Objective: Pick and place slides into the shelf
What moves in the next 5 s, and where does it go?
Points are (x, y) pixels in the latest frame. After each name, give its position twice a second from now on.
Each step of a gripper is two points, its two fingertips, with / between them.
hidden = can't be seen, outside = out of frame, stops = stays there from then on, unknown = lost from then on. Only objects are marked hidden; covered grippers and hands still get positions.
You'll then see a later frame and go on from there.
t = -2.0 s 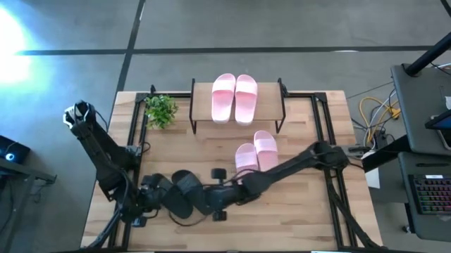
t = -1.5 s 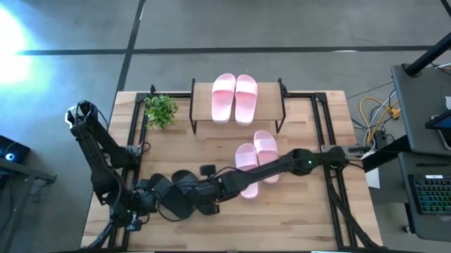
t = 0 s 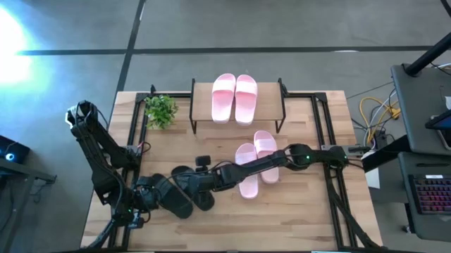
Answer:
black slide sandal: (193, 188) (204, 169) (215, 169) (223, 169) stops
black slide sandal: (171, 196) (171, 196) (171, 196) (171, 196) (171, 196) (171, 195) (181, 200) (184, 201) (185, 200) (188, 197) (194, 191)
robot's left gripper: (157, 209)/(157, 209) (157, 209)/(157, 209) (158, 208)/(158, 208) (156, 204)/(156, 204) (151, 208)/(151, 208) (155, 192)/(155, 192) (178, 185)/(178, 185) (164, 203)/(164, 203) (161, 224)/(161, 224) (176, 210)/(176, 210) (192, 184)/(192, 184)
robot's right gripper: (195, 179)/(195, 175) (208, 157)/(208, 157) (233, 157)/(233, 157) (231, 164)/(236, 159) (228, 162)/(233, 156) (227, 149)/(233, 144) (229, 148)/(234, 142) (231, 148)/(236, 142) stops

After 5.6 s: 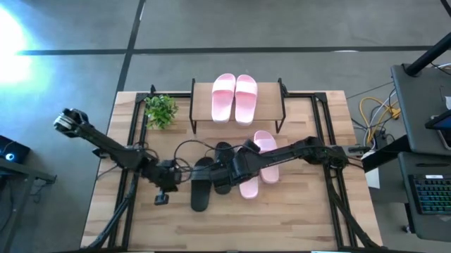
black slide sandal: (202, 184) (202, 184) (202, 184) (202, 184) (201, 184) (199, 177) (197, 173) stops
robot's left gripper: (177, 191)/(177, 191) (172, 203)/(172, 203) (184, 219)/(184, 219) (194, 226)/(194, 226) (201, 214)/(201, 214) (202, 206)/(202, 206) (205, 201)/(205, 201) (181, 187)/(181, 187) (190, 175)/(190, 175) (201, 178)/(201, 178) (180, 174)/(180, 174)
robot's right gripper: (234, 159)/(239, 154) (231, 178)/(234, 175) (231, 188)/(231, 188) (228, 190)/(228, 190) (225, 190)/(225, 190) (225, 191)/(225, 191) (222, 193)/(222, 193) (226, 177)/(226, 177) (240, 169)/(240, 169) stops

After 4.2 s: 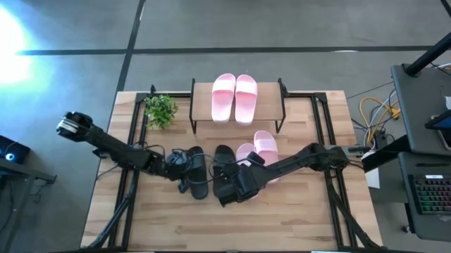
black slide sandal: (197, 173) (197, 173) (197, 173) (207, 171) stops
pink slide sandal: (267, 157) (267, 157) (267, 157) (271, 157) (271, 157) (271, 157) (271, 157) (271, 160) (273, 168) stops
robot's left gripper: (195, 174)/(195, 174) (190, 185)/(190, 185) (186, 172)/(186, 172) (192, 166)/(192, 166) (185, 168)/(185, 168) (188, 175)/(188, 175) (197, 189)/(197, 189) stops
robot's right gripper: (240, 170)/(240, 170) (240, 172)/(240, 172) (240, 170)/(240, 170) (241, 172)/(241, 172) (256, 188)/(256, 188) (280, 186)/(280, 186) (272, 174)/(272, 174) (272, 180)/(272, 180) (273, 189)/(273, 189) (278, 191)/(278, 191) (283, 198)/(283, 198)

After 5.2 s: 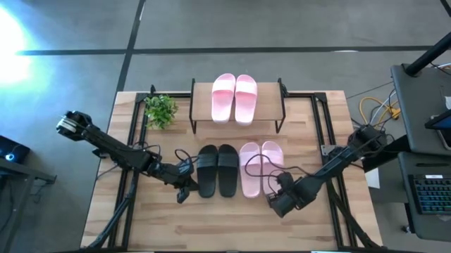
black slide sandal: (228, 171) (228, 171) (228, 171) (228, 171) (228, 167) (228, 159) (227, 153) (227, 149) stops
black slide sandal: (207, 171) (207, 171) (207, 171) (207, 171) (209, 168) (209, 162) (208, 155) (207, 150) stops
pink slide sandal: (250, 170) (250, 170) (250, 170) (250, 170) (250, 166) (248, 159) (248, 153) (247, 150) stops
pink slide sandal: (273, 169) (273, 169) (272, 169) (271, 169) (270, 166) (268, 159) (268, 154) (267, 150) (267, 150) (268, 150) (268, 145)
robot's left gripper: (200, 188)/(200, 188) (198, 187)/(198, 187) (192, 181)/(192, 181) (196, 168)/(196, 168) (200, 168)/(200, 168) (200, 160)/(200, 160) (198, 149)/(198, 149) (195, 147)/(195, 147) (190, 164)/(190, 164) (191, 174)/(191, 174) (190, 175)/(190, 175)
robot's right gripper: (283, 196)/(283, 196) (293, 183)/(293, 183) (288, 177)/(288, 177) (284, 171)/(284, 171) (281, 170)/(281, 170) (279, 161)/(279, 161) (278, 154)/(278, 154) (280, 155)/(280, 155) (276, 177)/(276, 177) (266, 181)/(266, 181) (275, 173)/(275, 173)

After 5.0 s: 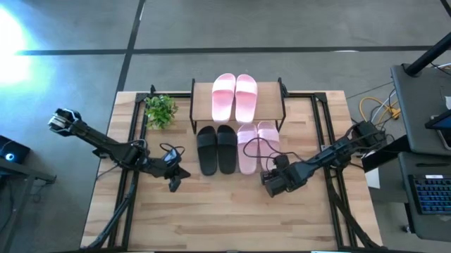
black slide sandal: (207, 150) (207, 150) (207, 150) (207, 150) (207, 150) (207, 150) (207, 150) (207, 148) (207, 145) (207, 142) (206, 141)
robot's left gripper: (190, 175)/(190, 175) (190, 174)/(190, 174) (190, 174)/(190, 174) (190, 174)/(190, 174) (190, 174)/(190, 174) (190, 174)/(190, 174) (190, 174)/(190, 174) (203, 187)/(203, 187) (209, 180)/(209, 180) (209, 164)/(209, 164) (209, 169)/(209, 169)
robot's right gripper: (275, 173)/(275, 173) (275, 167)/(275, 167) (267, 170)/(267, 170) (252, 177)/(252, 177) (242, 166)/(242, 166) (230, 179)/(230, 179) (226, 164)/(226, 164) (224, 178)/(224, 178) (240, 159)/(240, 159) (246, 162)/(246, 162) (258, 164)/(258, 164)

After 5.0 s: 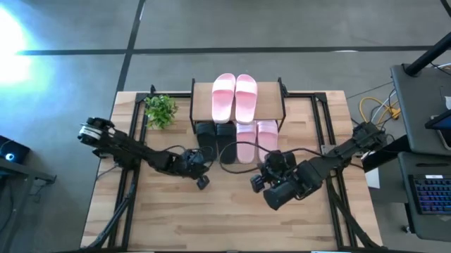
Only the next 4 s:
black slide sandal: (226, 141) (226, 141) (226, 141) (226, 133) (225, 128) stops
black slide sandal: (206, 141) (206, 129) stops
robot's left gripper: (209, 169)/(209, 169) (209, 153)/(209, 153) (216, 165)/(216, 165) (230, 170)/(230, 170) (227, 150)/(227, 150) (232, 171)/(232, 171) (202, 180)/(202, 180) (193, 174)/(193, 174) (193, 174)/(193, 174)
robot's right gripper: (258, 164)/(258, 164) (260, 167)/(260, 167) (262, 167)/(262, 167) (265, 165)/(265, 165) (267, 164)/(267, 164) (271, 175)/(271, 175) (251, 183)/(251, 183) (249, 172)/(249, 172) (247, 156)/(247, 156)

